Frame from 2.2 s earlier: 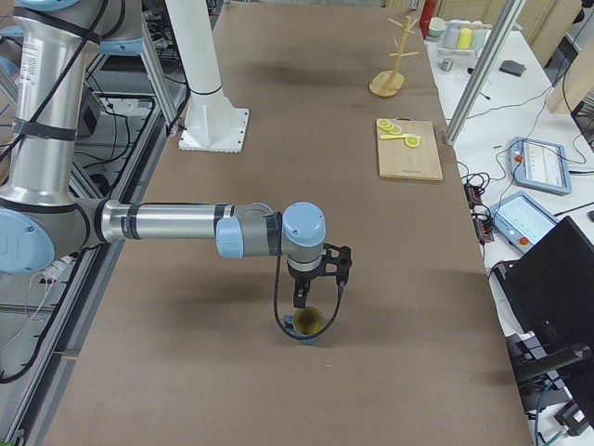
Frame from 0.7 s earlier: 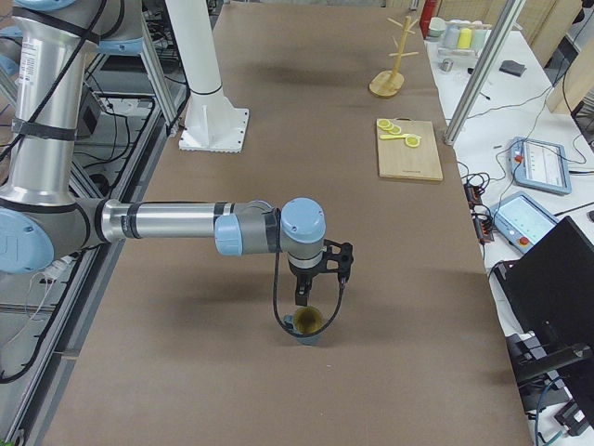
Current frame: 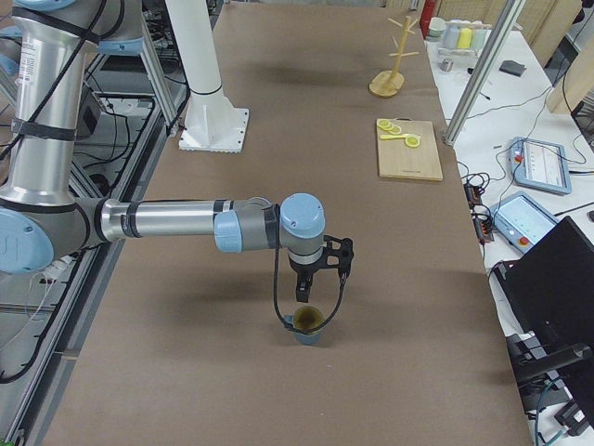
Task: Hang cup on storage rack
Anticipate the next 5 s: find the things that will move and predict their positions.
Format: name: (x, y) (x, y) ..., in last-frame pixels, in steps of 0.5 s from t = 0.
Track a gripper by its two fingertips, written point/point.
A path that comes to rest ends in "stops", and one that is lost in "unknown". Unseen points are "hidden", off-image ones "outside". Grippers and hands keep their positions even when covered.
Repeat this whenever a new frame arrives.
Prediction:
robot's right gripper: (311, 263)/(306, 295) (312, 261)/(308, 292) (314, 258)/(310, 290) (313, 268)/(312, 300) (301, 301)/(303, 335) (309, 320)/(312, 354) (316, 321)/(319, 356) (322, 321)/(322, 356) (316, 324)/(316, 359) (317, 319)/(318, 353) (315, 321)/(315, 348)

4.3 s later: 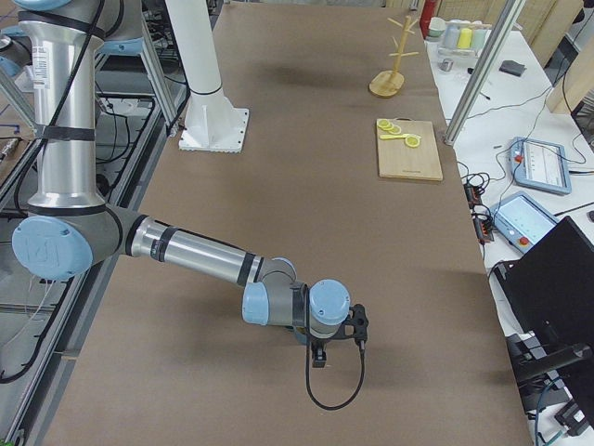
blue cup with yellow inside: (306, 326) (308, 325) (309, 324) hidden (365, 164) (355, 140) (343, 118) (335, 119) (328, 120) stops
robot's right gripper: (316, 322)/(317, 356) (316, 319)/(316, 350) (315, 328)/(315, 339) (334, 292)/(334, 293) (357, 199)/(356, 201) (355, 136)/(354, 137) (332, 118)/(331, 119) (327, 120)/(327, 121) (325, 120)/(324, 120) (323, 117)/(319, 120) (340, 97)/(327, 110)

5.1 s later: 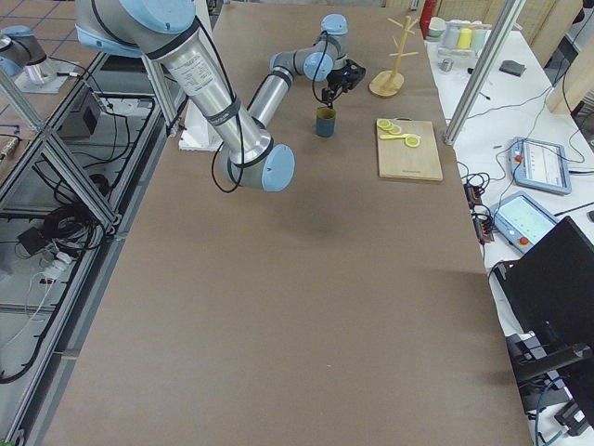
blue cup with yellow inside: (325, 122) (325, 122) (325, 122) (325, 122) (325, 122) (325, 122) (325, 122) (326, 117) (328, 111) (330, 104) (347, 83)
robot's left gripper: outside outside (337, 18)/(335, 20) (331, 50)/(327, 52) (320, 82)/(312, 87) (321, 98)/(310, 104) (321, 100)/(308, 106) (319, 104)/(309, 108) (315, 106)/(312, 107) (315, 93)/(312, 93) (335, 69)/(335, 67)
robot's right gripper: (344, 94)/(331, 109) (359, 105)/(346, 123) (366, 135)/(356, 156) (365, 165)/(358, 188) (366, 173)/(358, 196) (366, 173)/(359, 195) (366, 172)/(359, 195) (366, 173)/(359, 195) (370, 171)/(363, 194) stops

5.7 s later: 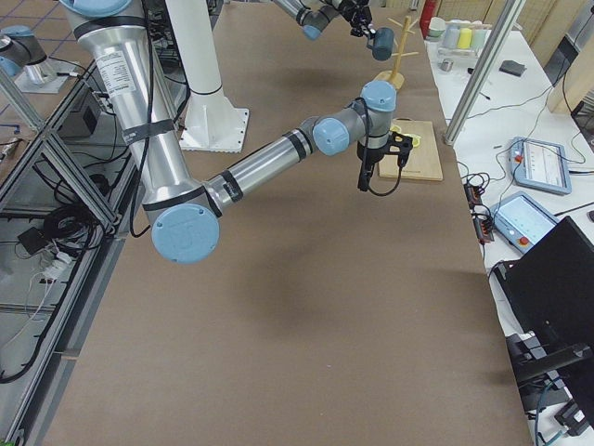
blue cup with yellow inside: (382, 44) (393, 40) (404, 36) (411, 34) (413, 34) (414, 34) (412, 35) (409, 36) (408, 37) stops
robot's left gripper: (365, 33)/(367, 29) (377, 27)/(379, 23) (388, 26)/(390, 21) (392, 26)/(395, 21) (395, 26)/(398, 21) (397, 25)/(399, 20) (397, 26)/(399, 21) (393, 27)/(396, 23) (389, 28)/(392, 23) stops

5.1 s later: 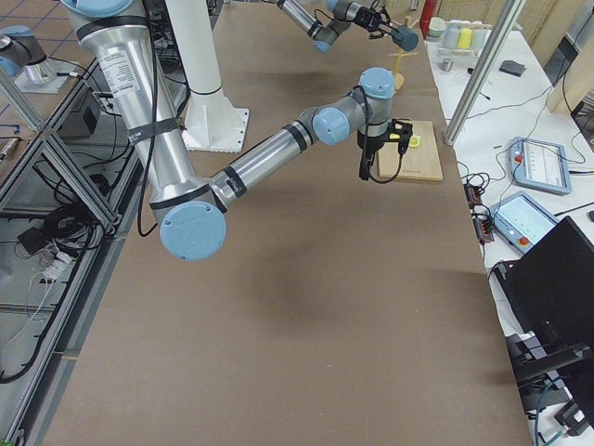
robot's left gripper: (387, 29)/(389, 24) (385, 32)/(388, 25) (384, 24)/(394, 4) (385, 16)/outside (377, 6)/outside outside outside outside outside outside outside
robot's right gripper: (371, 156)/(365, 179) (371, 155)/(365, 178) (371, 155)/(366, 177) (371, 155)/(365, 177) (371, 156)/(365, 179) (369, 174)/(365, 198) (360, 212)/(358, 239) (339, 252)/(339, 282) (311, 283)/(307, 316) (299, 296)/(292, 329) (300, 297)/(293, 330)

